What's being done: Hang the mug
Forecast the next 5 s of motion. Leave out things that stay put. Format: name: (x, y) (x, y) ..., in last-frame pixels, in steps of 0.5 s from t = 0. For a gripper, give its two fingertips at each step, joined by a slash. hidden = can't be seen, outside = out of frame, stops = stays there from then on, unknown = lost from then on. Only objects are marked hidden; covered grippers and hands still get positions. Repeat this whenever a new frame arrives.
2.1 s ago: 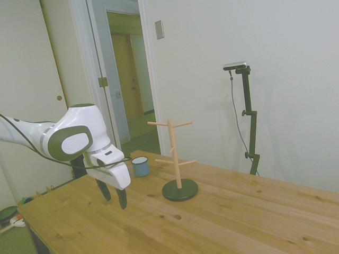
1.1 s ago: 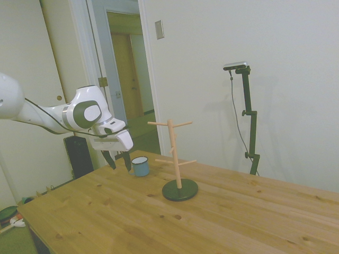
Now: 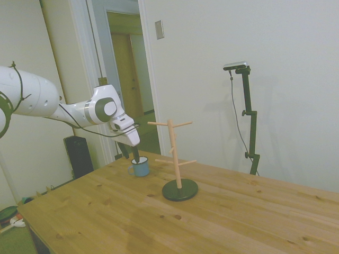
blue mug: (140, 167) (140, 167) (140, 167) (140, 167) (140, 167) (140, 167) (140, 167) (140, 167) (140, 167) (139, 167) (136, 160)
gripper: (137, 160)/(127, 156) (139, 160)/(132, 155) (141, 163)/(135, 157) (141, 168)/(136, 161) (142, 166)/(137, 160) (143, 167)/(138, 161) (143, 167)/(138, 161) (141, 167)/(137, 162) (142, 166)/(140, 164) (141, 167)/(141, 167) (139, 160)/(139, 160)

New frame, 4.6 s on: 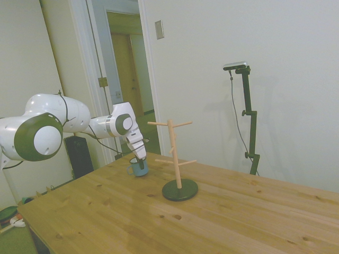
blue mug: (139, 167) (135, 158) (133, 150) (131, 141) (131, 134) (137, 128) (142, 123) (145, 119) (149, 119) (153, 120) (157, 121)
gripper: (141, 167)/(141, 166) (138, 158)/(138, 158) (133, 149)/(133, 149) (132, 138)/(132, 138) (137, 131)/(137, 131) (145, 124)/(145, 124) (148, 119)/(148, 119) (152, 115)/(152, 115) (157, 113)/(157, 113) (160, 116)/(160, 116) (166, 118)/(166, 118)

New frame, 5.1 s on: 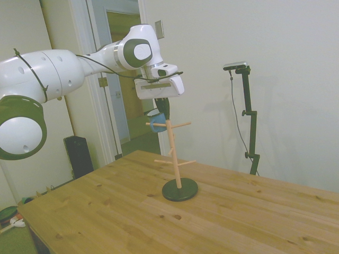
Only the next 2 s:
blue mug: (158, 121) (158, 128) (159, 135) (159, 138) (159, 138)
gripper: (167, 118)/(167, 118) (168, 119)/(168, 119) (173, 119)/(168, 118) (170, 109)/(158, 109) (131, 107)/(116, 106)

